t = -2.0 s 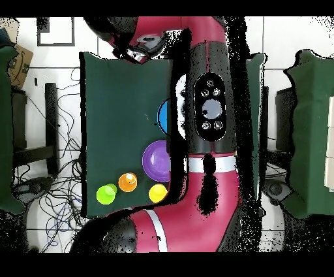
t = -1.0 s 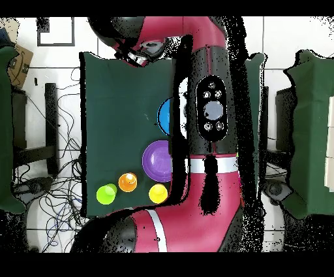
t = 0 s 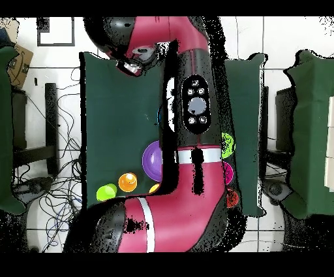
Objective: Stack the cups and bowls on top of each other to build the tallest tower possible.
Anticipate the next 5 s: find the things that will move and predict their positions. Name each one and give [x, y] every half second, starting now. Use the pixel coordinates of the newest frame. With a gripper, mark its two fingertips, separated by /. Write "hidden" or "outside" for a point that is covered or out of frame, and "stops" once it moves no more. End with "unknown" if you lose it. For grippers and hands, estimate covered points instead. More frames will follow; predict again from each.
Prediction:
gripper: [139, 73]/[146, 63] [139, 73]/[146, 62] [138, 73]/[145, 62] [133, 78]/[140, 67] [133, 81]/[139, 70] [140, 80]/[144, 68] [143, 80]/[145, 68] [131, 77]/[133, 64] [131, 77]/[133, 64] [136, 80]/[133, 67] [145, 83]/[139, 73]

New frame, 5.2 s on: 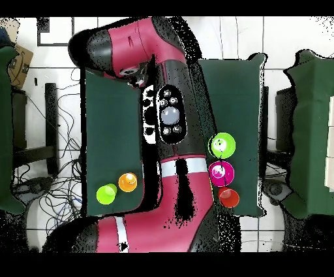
gripper: [150, 83]/[144, 74] [164, 86]/[156, 78] [170, 95]/[163, 87] [171, 106]/[164, 99] [171, 109]/[164, 102] [169, 111]/[163, 104] [168, 110]/[161, 104] [161, 108]/[154, 100] [151, 112]/[145, 104] [148, 117]/[142, 109] [149, 120]/[143, 112]

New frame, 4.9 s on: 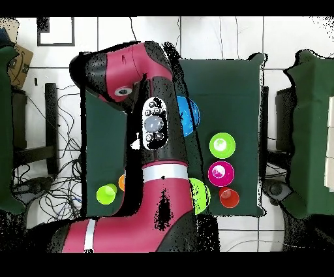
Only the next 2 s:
gripper: [148, 119]/[143, 111] [150, 125]/[144, 118] [150, 131]/[145, 124] [152, 137]/[147, 130] [153, 142]/[148, 136]

